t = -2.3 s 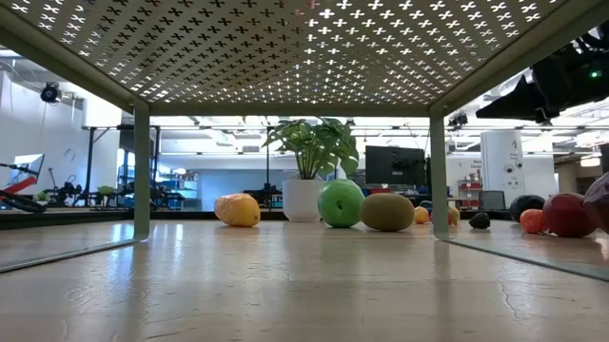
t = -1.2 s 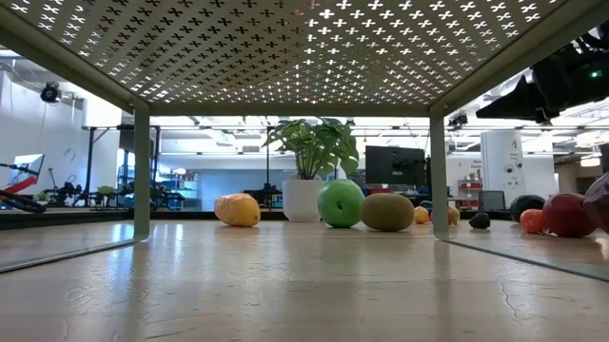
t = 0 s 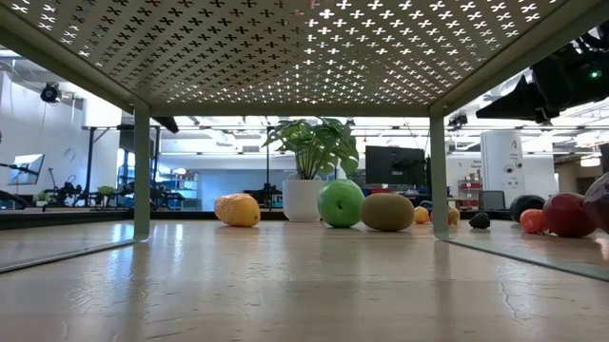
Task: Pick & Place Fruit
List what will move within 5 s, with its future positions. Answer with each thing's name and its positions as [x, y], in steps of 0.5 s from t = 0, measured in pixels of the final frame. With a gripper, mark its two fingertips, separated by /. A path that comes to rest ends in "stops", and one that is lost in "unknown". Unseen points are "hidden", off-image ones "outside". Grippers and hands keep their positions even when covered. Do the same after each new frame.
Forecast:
yellow-orange mango: [237, 210] [237, 210] [237, 210] [237, 210] [237, 210] [237, 210] [237, 210] [238, 210] [239, 210] [246, 182] hidden
left gripper: [172, 131]/[177, 131] [163, 152]/[174, 150] [154, 173]/[172, 168] [170, 177]/[190, 169] [184, 180]/[207, 172] [196, 185]/[222, 177] [208, 189]/[237, 182] [213, 212]/[245, 204] [220, 218]/[243, 210] [227, 190]/[247, 183] outside

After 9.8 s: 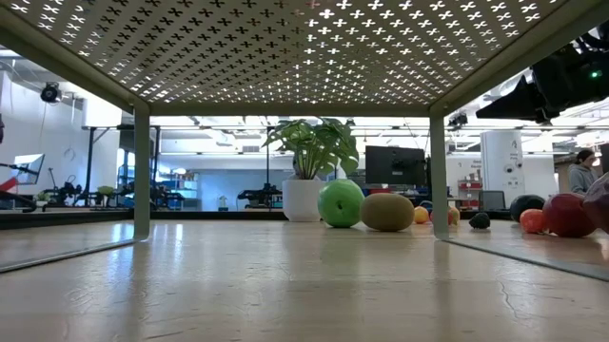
right gripper: [478, 113]/[476, 116] [478, 113]/[476, 116] [478, 113]/[476, 116] [476, 106]/[474, 108] [474, 110]/[473, 113] [462, 129]/[459, 131] [443, 156]/[438, 157] [433, 183]/[424, 182] [426, 204]/[415, 201] [420, 218]/[412, 214] [419, 220]/[415, 218]

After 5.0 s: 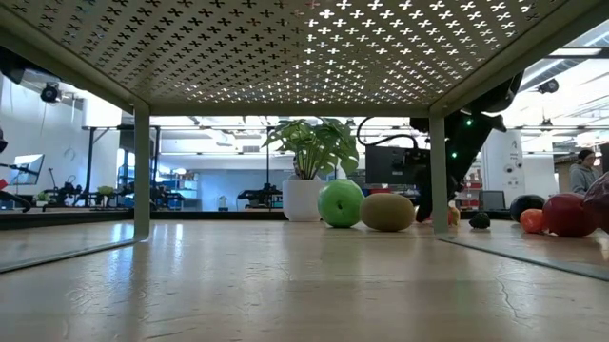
small orange fruit: [422, 214] [421, 204] [407, 141] hidden hidden hidden hidden hidden hidden hidden hidden
right gripper: [419, 220]/[415, 218] [421, 212]/[417, 209] [405, 146]/[403, 145] outside outside outside outside outside outside outside outside

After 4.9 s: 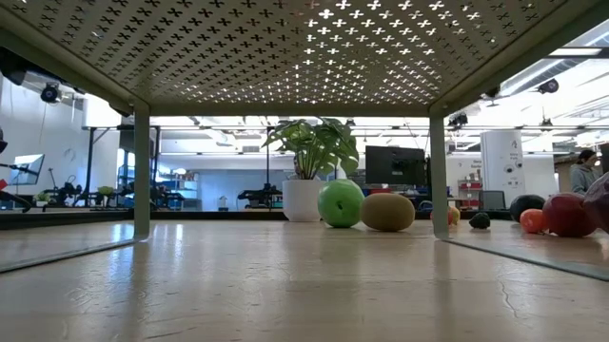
right gripper: outside [451, 168]/[435, 168] [460, 196]/[442, 195] [456, 202]/[440, 201] [453, 208]/[437, 207] [454, 217]/[438, 216] [453, 218]/[442, 217] [452, 218]/[442, 217] outside outside outside

